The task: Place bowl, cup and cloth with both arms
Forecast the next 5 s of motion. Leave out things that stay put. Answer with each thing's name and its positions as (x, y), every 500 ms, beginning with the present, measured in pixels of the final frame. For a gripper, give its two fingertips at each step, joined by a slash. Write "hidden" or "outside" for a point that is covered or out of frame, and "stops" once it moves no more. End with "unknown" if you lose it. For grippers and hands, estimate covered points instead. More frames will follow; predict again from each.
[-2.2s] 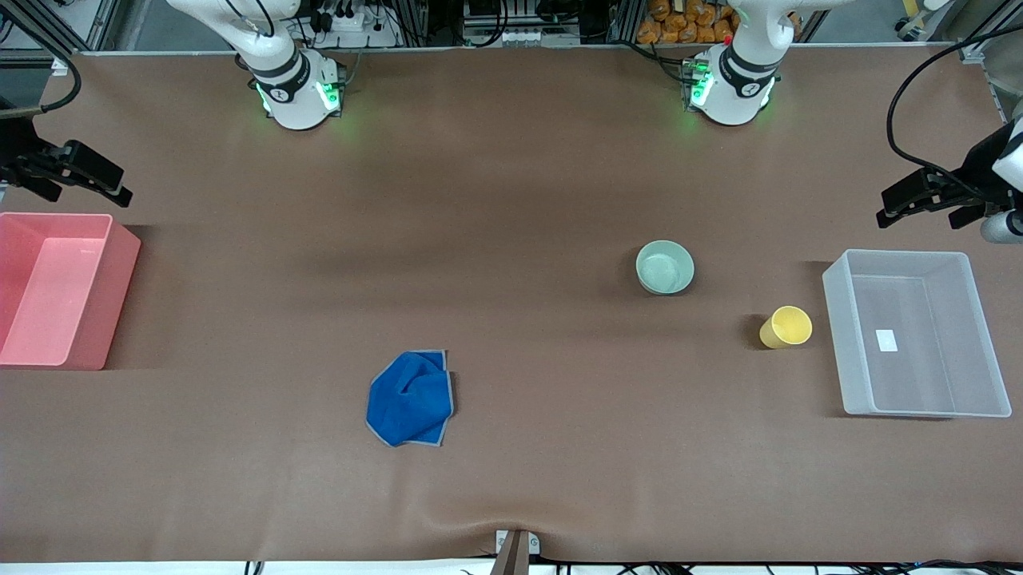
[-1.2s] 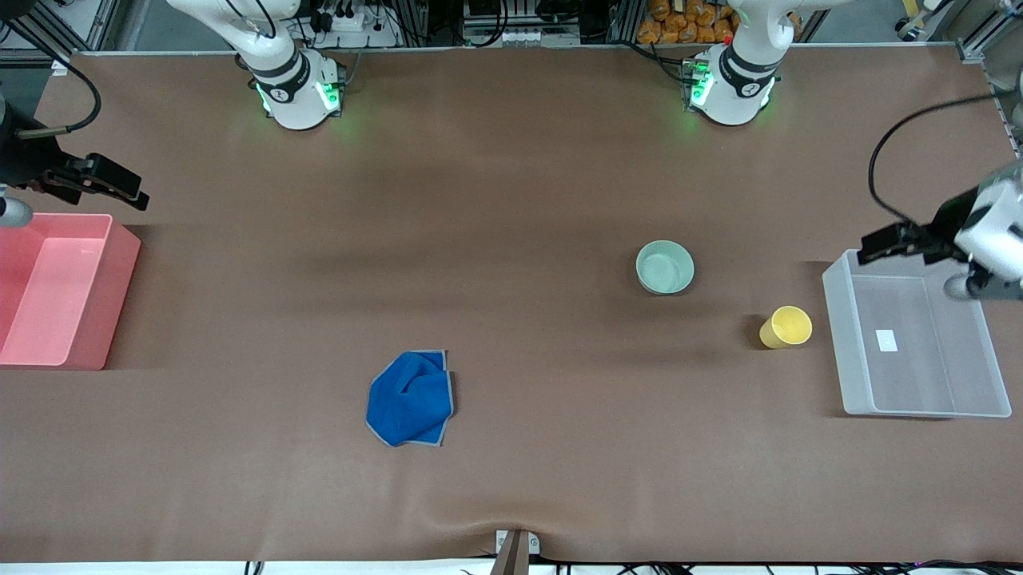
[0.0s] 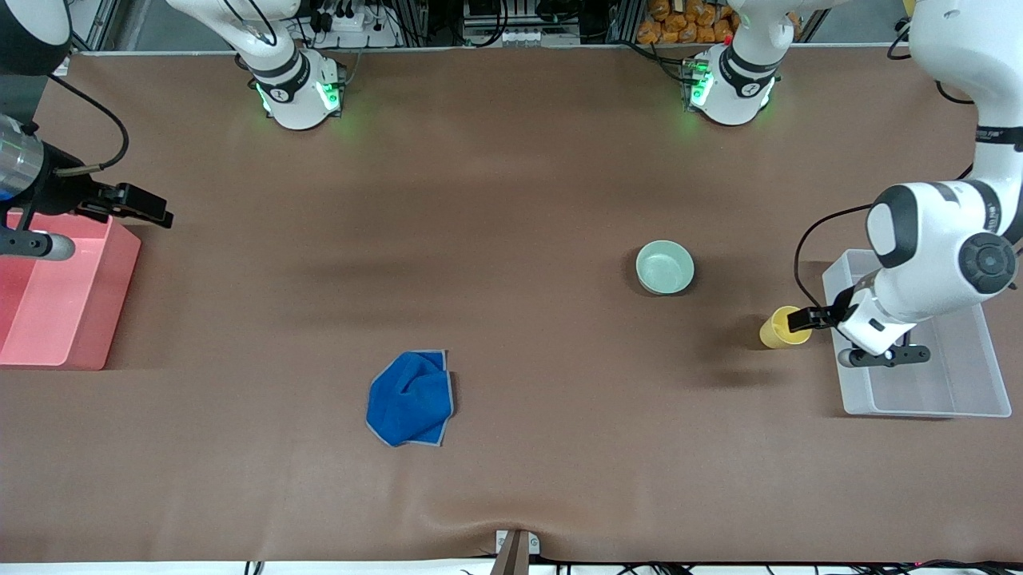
yellow cup: (785, 327) (785, 327) (786, 328) (800, 328) (863, 324) (925, 320) (907, 345) (900, 358) (895, 370) stops
blue cloth: (411, 399) (411, 399) (411, 399) (411, 399) (411, 399) (411, 399) (411, 399) (411, 399) (411, 399) (412, 399) (390, 413)
robot's left gripper: (793, 327)/(838, 324) (788, 330)/(831, 328) (787, 330)/(811, 328) (806, 333)/(808, 333) (872, 328)/(874, 328) (946, 319)/(948, 319) (925, 345)/(926, 345) (918, 357)/(919, 357) (907, 370)/(908, 369) (902, 374)/(919, 373) (921, 366)/(968, 363)
robot's right gripper: (115, 218)/(172, 222) (135, 243)/(191, 245) (156, 274)/(211, 275) (209, 344)/(263, 340) (279, 394)/(330, 387) (309, 435)/(357, 427) (379, 436)/(423, 423) (390, 440)/(433, 427) (399, 438)/(441, 424) (413, 440)/(424, 436) (391, 455)/(392, 454)

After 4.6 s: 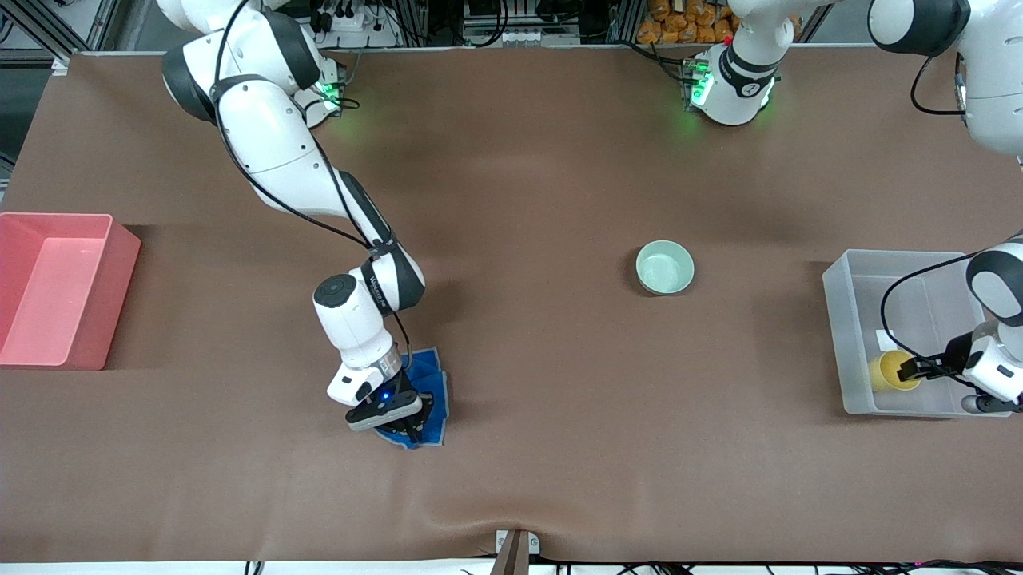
mint green bowl: (665, 267) (665, 267) (665, 267) (665, 267) (665, 267) (665, 267) (665, 267) (664, 268) (690, 286) (806, 287) (922, 286)
blue cloth: (412, 399) (386, 415) (351, 400) (303, 339) (254, 278) (172, 240) (93, 220) (57, 209) (44, 211) (28, 220) (13, 229)
robot's left gripper: (903, 376)/(926, 374) (922, 361)/(969, 358) (851, 339)/(897, 331) (773, 309)/(816, 300) (709, 283)/(750, 274) (680, 259)/(718, 252) (682, 258)/(703, 254) (687, 264)/(688, 264) (711, 279)/(712, 279) (846, 293)/(847, 293) (956, 283)/(957, 283)
robot's right gripper: (416, 441)/(421, 439) (386, 454)/(387, 454) (341, 435)/(342, 435) (284, 376)/(286, 375) (253, 304)/(254, 304) (155, 258)/(157, 258) (75, 241)/(77, 241) (36, 223)/(38, 223) (27, 227)/(29, 228) outside outside

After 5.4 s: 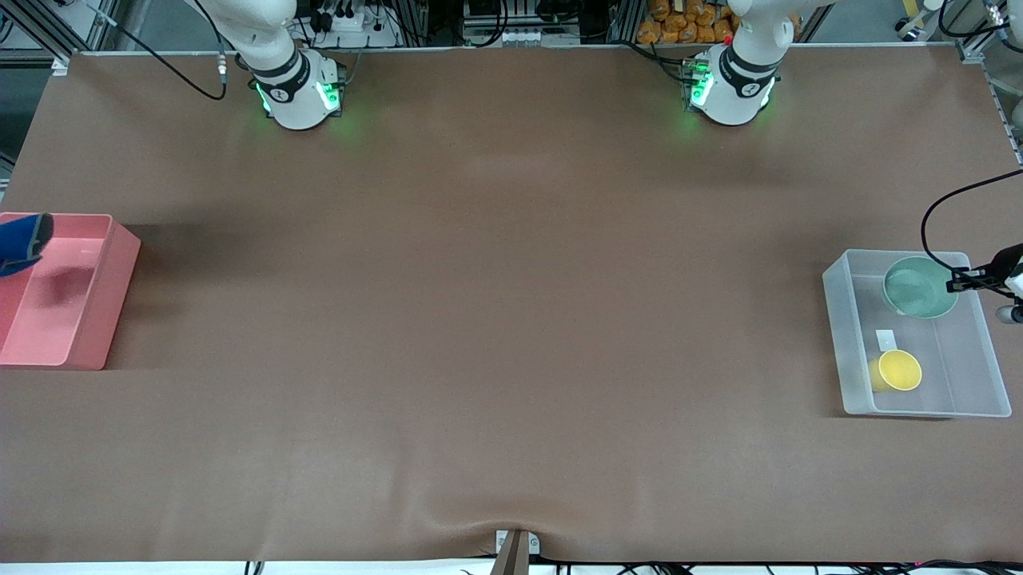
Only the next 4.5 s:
mint green bowl: (921, 287) (902, 302) (891, 305) stops
blue cloth: (18, 243) (37, 262) (37, 267) (30, 274) (49, 298) stops
robot's left gripper: (950, 288)/(951, 288) (931, 302)/(932, 302) (918, 305)/(919, 305) (911, 310)/(925, 311) (923, 319)/(971, 325) (929, 311)/(979, 309) (922, 293)/(975, 288) (863, 253)/(920, 244) (888, 236)/(947, 228) (877, 229)/(941, 231)
robot's right gripper: outside (33, 274)/(35, 274) (30, 277)/(31, 277) (12, 288)/(13, 288) (8, 302)/(28, 298) (24, 302)/(66, 301) (44, 290)/(90, 297) (15, 269)/(66, 278) (18, 223)/(70, 234) (53, 187)/(110, 194)

